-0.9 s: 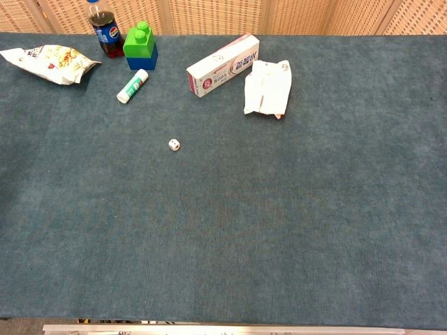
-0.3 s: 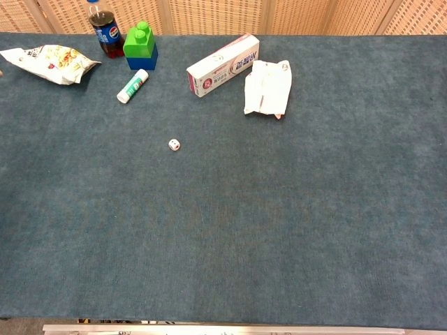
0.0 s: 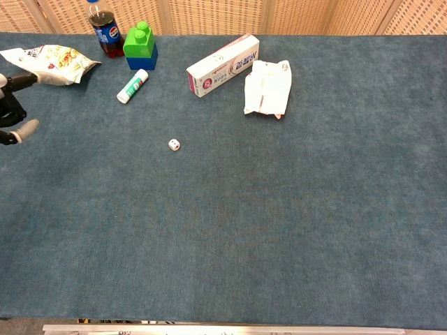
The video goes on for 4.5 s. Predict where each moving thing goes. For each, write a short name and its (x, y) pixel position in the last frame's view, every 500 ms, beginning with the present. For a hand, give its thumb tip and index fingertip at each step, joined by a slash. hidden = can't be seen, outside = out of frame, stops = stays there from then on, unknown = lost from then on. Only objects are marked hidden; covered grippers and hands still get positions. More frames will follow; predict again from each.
small white die: (174, 144) (174, 144) (174, 144) (174, 144) (174, 144) (168, 152) (168, 152) (170, 154) (171, 160) (170, 164)
left robot hand: (36, 122)/(63, 82) (110, 125)/(145, 112) (147, 135)/(176, 126) (153, 141)/(181, 135) (155, 147)/(182, 141) (140, 147)/(169, 142) (140, 148)/(168, 143) (141, 152)/(169, 146) (140, 154)/(171, 145) (137, 149)/(170, 135)

